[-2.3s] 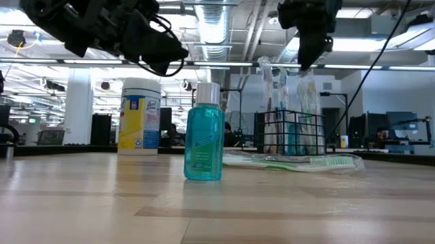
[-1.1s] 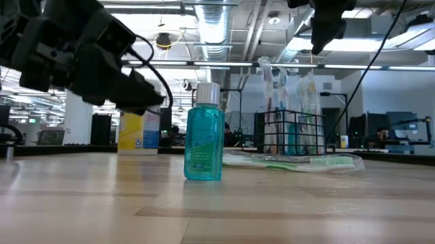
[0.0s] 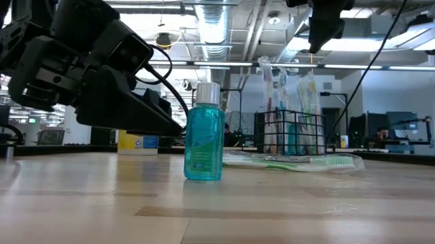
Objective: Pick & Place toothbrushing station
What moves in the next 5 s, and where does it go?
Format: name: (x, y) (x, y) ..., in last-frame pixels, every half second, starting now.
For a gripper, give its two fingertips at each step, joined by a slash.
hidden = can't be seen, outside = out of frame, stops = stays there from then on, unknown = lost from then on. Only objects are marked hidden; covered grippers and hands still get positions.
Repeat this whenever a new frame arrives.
teal mouthwash bottle: (205, 134) (205, 134) (205, 134) (207, 134) (209, 135) (210, 122) (213, 90) (213, 89) (213, 89) (211, 94) (210, 95)
robot's left gripper: (177, 134)/(165, 130) (194, 157)/(175, 154) (219, 140)/(204, 133) (224, 160)/(212, 155) (221, 155)/(217, 154) (220, 155)/(216, 153) (225, 108)/(223, 105) (224, 107)/(222, 105) (224, 107)/(222, 105) (223, 108)/(221, 106) (222, 110)/(220, 108)
robot's right gripper: (311, 45)/(312, 53) (311, 44)/(311, 53) (310, 44)/(311, 53) (309, 44)/(310, 52) (305, 42)/(306, 50) (288, 43)/(289, 52) (267, 50)/(266, 62) (239, 32)/(238, 46) (227, 41)/(226, 52) (215, 54)/(215, 64) (212, 57)/(212, 68)

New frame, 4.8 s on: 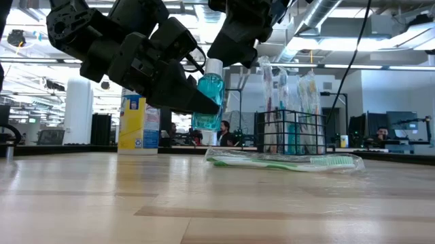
teal mouthwash bottle: (209, 96) (210, 94) (210, 93) (212, 90) (211, 92) (209, 96) (207, 100) (211, 97) (223, 91) (242, 83) (268, 71)
robot's left gripper: (221, 112)/(219, 110) (222, 110)/(220, 108) (226, 101)/(224, 100) (223, 108)/(222, 106) (221, 112)/(219, 111) (220, 113)/(218, 112) (219, 115)/(217, 114) (221, 115)/(219, 113) (224, 111)/(222, 109) (223, 112)/(220, 111) (221, 117)/(218, 115)
robot's right gripper: (212, 60)/(211, 70) (213, 56)/(212, 70) (216, 58)/(214, 74) (211, 54)/(210, 68) (211, 68)/(210, 78) (202, 85)/(202, 94) (204, 94)/(203, 99) (207, 95)/(206, 99) (215, 89)/(213, 93) (225, 80)/(223, 85) (263, 67)/(261, 71)

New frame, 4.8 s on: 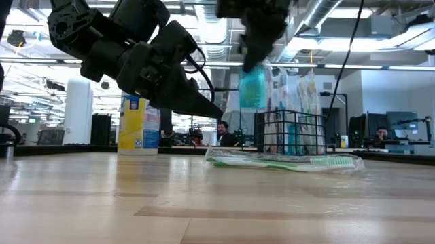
teal mouthwash bottle: (254, 78) (289, 62) (309, 76) (308, 85) (306, 94) (305, 100) (304, 105) (303, 116) (304, 124) stops
robot's right gripper: (244, 72)/(243, 76) (280, 59)/(280, 63) (301, 75)/(303, 77) (297, 84)/(299, 86) (297, 87)/(299, 89) (298, 92)/(301, 94) (296, 99)/(298, 100) (293, 108)/(295, 109) (295, 118)/(298, 119) stops

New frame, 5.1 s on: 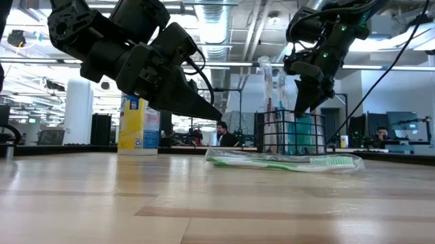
robot's left gripper: (220, 118)/(218, 116) (220, 118)/(217, 116) (220, 118)/(218, 116) (220, 118)/(218, 116) (220, 118)/(217, 116) (221, 118)/(218, 117) (224, 128)/(221, 129) (220, 134)/(216, 136) (223, 154)/(219, 156) (223, 160)/(222, 161) (224, 156)/(224, 156)
robot's right gripper: (294, 117)/(297, 119) (294, 117)/(298, 119) (295, 114)/(298, 116) (297, 95)/(299, 98) (302, 74)/(303, 80) (306, 56)/(305, 65) (291, 71)/(290, 79) (282, 78)/(282, 85) (281, 79)/(281, 86) (279, 76)/(279, 84) (279, 76)/(279, 84)

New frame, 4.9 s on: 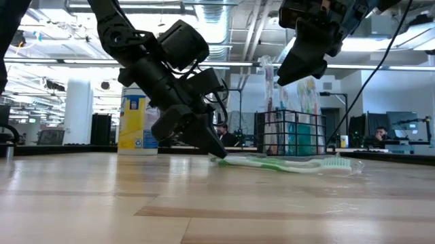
wrapped green and white toothbrush: (281, 162) (269, 138) (245, 93) (228, 55) (214, 21) (205, 2) (204, 1) (204, 1) (202, 1) (202, 0) (209, 7)
robot's left gripper: (224, 156)/(224, 156) (224, 129)/(224, 129) (205, 85)/(205, 85) (185, 56)/(185, 56) (178, 30)/(178, 30) (173, 11)/(173, 11) stops
robot's right gripper: (279, 76)/(279, 84) (279, 76)/(279, 84) (273, 72)/(273, 79) (261, 56)/(261, 64) (240, 41)/(243, 48) (227, 9)/(230, 17) outside/(229, 3) outside outside outside outside

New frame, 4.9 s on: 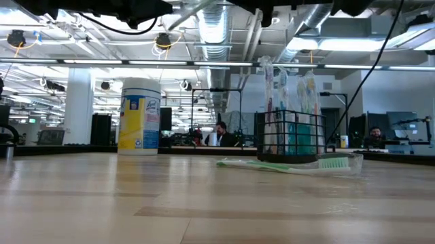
wrapped green and white toothbrush: (203, 4) (230, 19) (258, 35) (278, 43) (286, 53) (289, 63) (289, 69) (285, 83) (280, 98) stops
robot's right gripper: outside (243, 4)/(243, 5) (266, 27)/(266, 28) (284, 36)/(284, 36) (289, 45)/(290, 45) (291, 53)/(291, 53) (291, 58)/(292, 59) (285, 69)/(285, 69) (280, 85)/(280, 85) (275, 86)/(276, 86) (276, 85)/(277, 85)

